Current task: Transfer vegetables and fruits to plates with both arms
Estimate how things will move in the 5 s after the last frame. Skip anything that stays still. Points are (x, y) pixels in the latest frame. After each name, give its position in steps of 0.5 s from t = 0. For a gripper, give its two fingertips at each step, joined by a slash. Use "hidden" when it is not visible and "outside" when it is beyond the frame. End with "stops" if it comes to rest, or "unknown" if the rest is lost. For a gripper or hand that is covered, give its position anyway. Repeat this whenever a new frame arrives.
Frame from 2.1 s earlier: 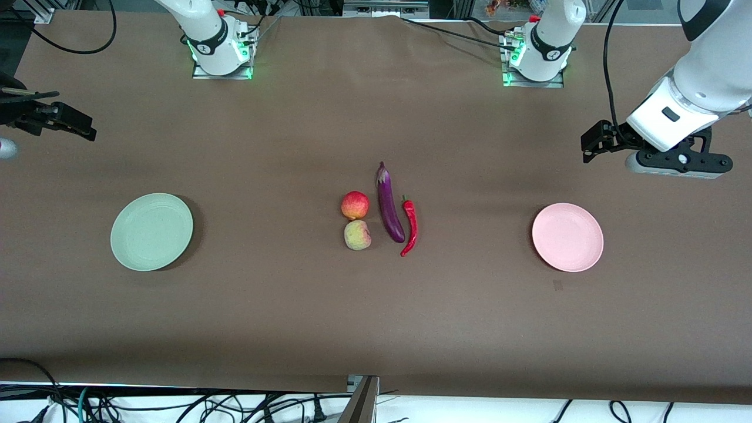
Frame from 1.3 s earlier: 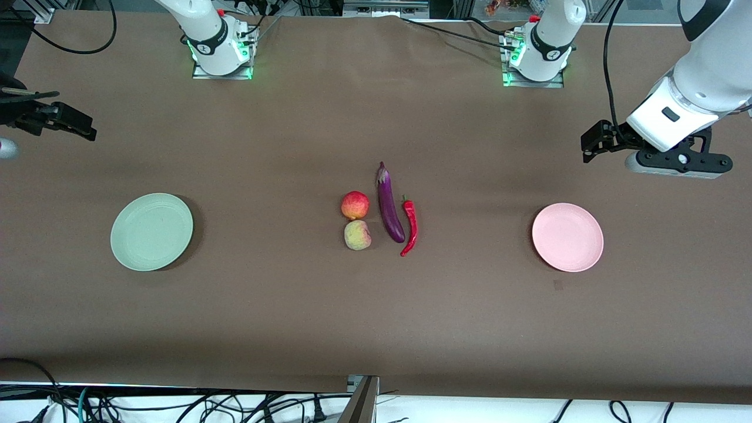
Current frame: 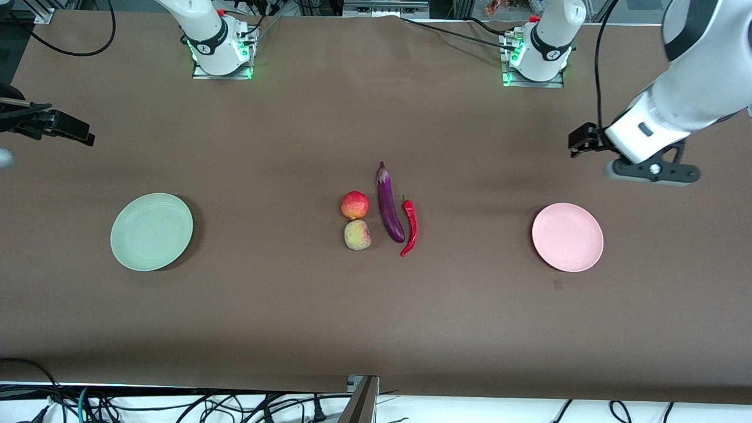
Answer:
red pomegranate: (355, 206) (355, 206) (355, 206) (355, 206) (355, 206) (355, 206) (355, 206) (355, 206) (355, 206) (355, 206) (331, 207)
red chili pepper: (410, 227) (410, 227) (410, 227) (410, 227) (410, 227) (410, 227) (411, 228) (425, 229) (490, 238) (567, 244) (568, 243)
robot's left gripper: (574, 153)/(619, 158) (497, 160)/(533, 170) (438, 202)/(471, 213) (422, 214)/(453, 219) (408, 214)/(437, 219) (402, 212)/(431, 219) (408, 217)/(422, 220) (426, 219)/(432, 221) (496, 225)/(502, 229) (582, 237)/(587, 242) (578, 238)/(586, 247)
robot's right gripper: (43, 136)/(90, 142) (54, 147)/(100, 153) (94, 180)/(135, 184) (154, 217)/(190, 218) (216, 227)/(251, 230) (286, 219)/(318, 225) (325, 212)/(355, 220) (336, 205)/(366, 211) (338, 205)/(368, 212) (342, 205)/(366, 210) (330, 205)/(355, 209)

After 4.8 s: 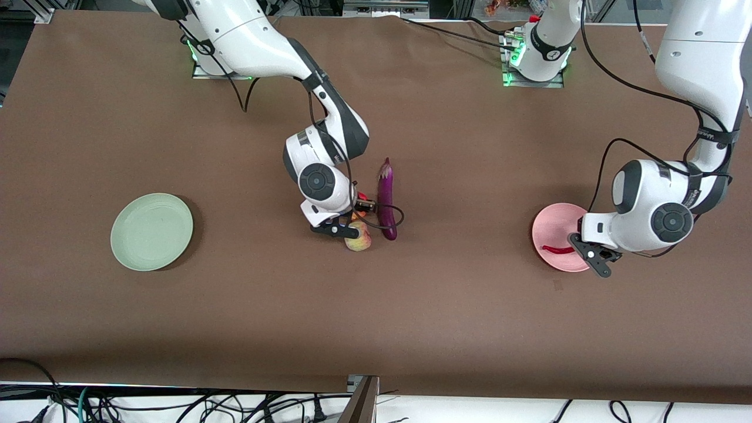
red pomegranate: (355, 206) (275, 209) (177, 218) (142, 224) (142, 230) (141, 235) (141, 235) hidden (141, 235) stops
purple eggplant: (387, 201) (387, 201) (387, 201) (387, 201) (387, 201) (387, 201) (401, 206) (455, 191) (540, 218) hidden (572, 226)
robot's left gripper: (582, 239)/(587, 245) (571, 235)/(590, 258) (500, 207)/(528, 230) (424, 195)/(456, 203) (378, 202)/(408, 205) (372, 199)/(400, 203) (388, 213)/(401, 214) (442, 195)/(456, 194) (527, 210)/(542, 216) (564, 231)/(573, 241) (566, 231)/(574, 243)
robot's right gripper: (341, 206)/(365, 210) (260, 210)/(288, 212) (159, 221)/(187, 219) (127, 224)/(154, 224) (128, 232)/(154, 231) (128, 237)/(154, 236) (123, 244)/(155, 242) (178, 245)/(211, 244) (269, 239)/(302, 243) (328, 236)/(359, 243) (336, 235)/(367, 241)

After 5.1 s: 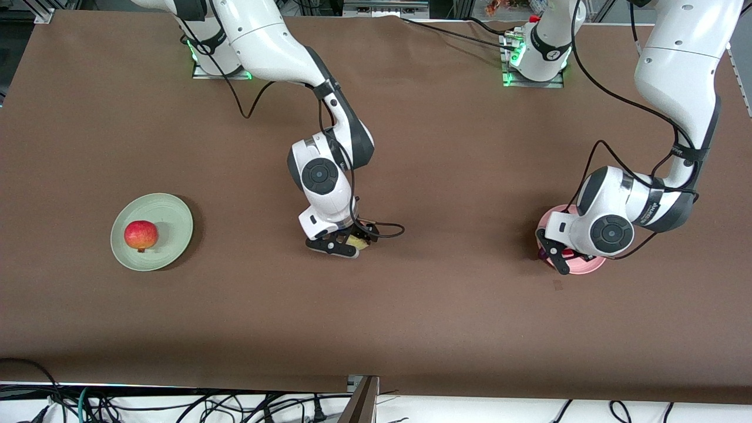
yellow-green peach: (357, 235) (357, 235) (334, 237) (267, 239) (188, 234) (165, 232) stops
robot's left gripper: (564, 228)/(573, 243) (563, 225)/(581, 253) (579, 224)/(610, 252) (573, 225)/(616, 243) (613, 202)/(661, 207) (611, 157)/(657, 159) stops
robot's right gripper: (337, 235)/(367, 242) (345, 236)/(372, 241) (337, 238)/(363, 242) (237, 243)/(267, 243) (159, 237)/(188, 235) (147, 236)/(174, 235) (145, 238)/(177, 237) (147, 237)/(179, 235) (137, 219)/(172, 219) (97, 154)/(139, 155) (87, 133)/(132, 136)

